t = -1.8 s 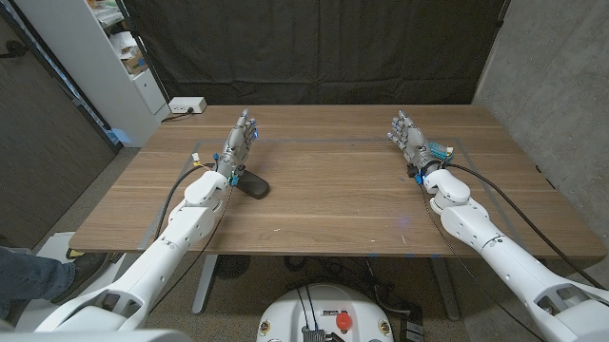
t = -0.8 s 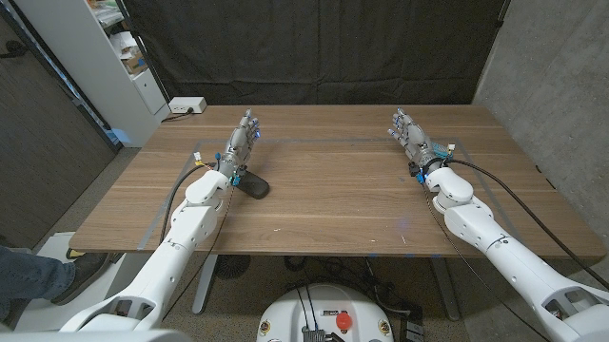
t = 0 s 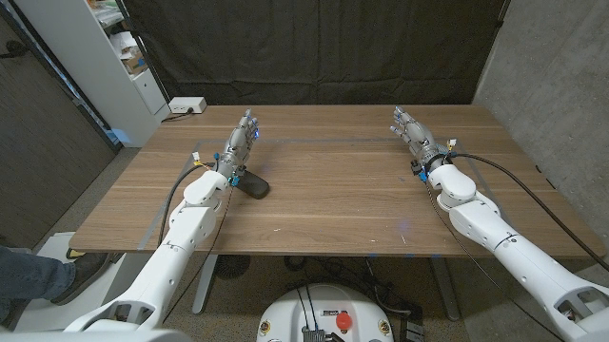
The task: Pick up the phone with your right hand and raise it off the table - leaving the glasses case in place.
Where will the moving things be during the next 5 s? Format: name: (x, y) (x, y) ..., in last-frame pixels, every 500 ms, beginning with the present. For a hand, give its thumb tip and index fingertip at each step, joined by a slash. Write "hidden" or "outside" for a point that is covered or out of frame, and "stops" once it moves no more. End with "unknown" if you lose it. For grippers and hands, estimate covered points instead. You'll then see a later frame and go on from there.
left robot hand: (249, 110)/(255, 119) (249, 110)/(255, 118) (249, 110)/(254, 118) (248, 109)/(254, 118) (250, 110)/(255, 118) (252, 110)/(256, 118) (254, 110)/(258, 119) (257, 111)/(261, 119) (262, 111)/(265, 120) stops
right robot hand: (396, 107)/(397, 112) (396, 108)/(399, 110) (397, 109)/(402, 108) (397, 110)/(404, 106) (397, 112)/(406, 107) (398, 113)/(408, 108) (401, 115)/(413, 109) (407, 117)/(419, 110) (412, 119)/(424, 112) (416, 120)/(431, 113) (419, 121)/(435, 114)

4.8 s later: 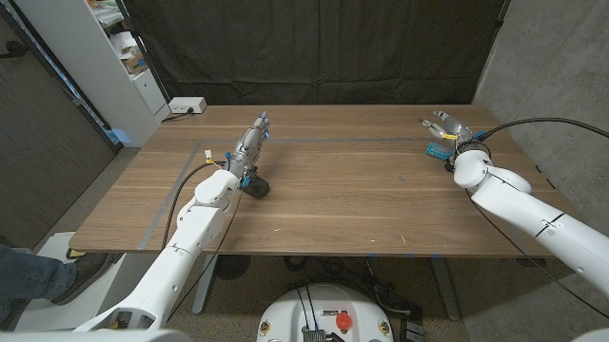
right robot hand: (419, 120)/(434, 113) (420, 123)/(436, 116) (420, 125)/(436, 117) (420, 127)/(436, 118) (421, 129)/(437, 119) (422, 132)/(438, 121) (423, 135)/(441, 123) (423, 138)/(444, 125) (424, 140)/(447, 129) (425, 142)/(449, 133) (425, 144)/(449, 135)

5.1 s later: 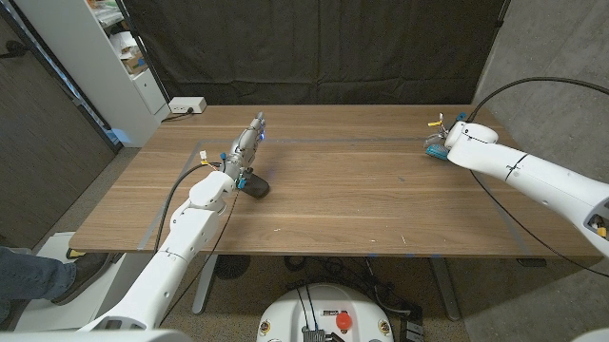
right robot hand: (424, 144)/(449, 136) (424, 146)/(448, 138) (424, 149)/(447, 140) (425, 152)/(446, 142) (428, 153)/(444, 142) (431, 155)/(442, 143) (435, 156)/(442, 143) (435, 156)/(441, 143) (433, 155)/(439, 143) stops

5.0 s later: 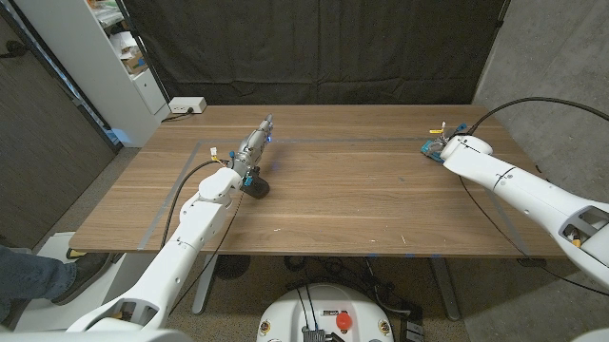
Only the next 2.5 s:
teal toy phone: (433, 150) (434, 145) (434, 139) (435, 132) (435, 125) (434, 119)
right robot hand: (430, 154)/(437, 143) (430, 149)/(437, 138) (430, 143)/(437, 132) (430, 135)/(438, 123) (430, 128)/(437, 117) (430, 121)/(437, 111)

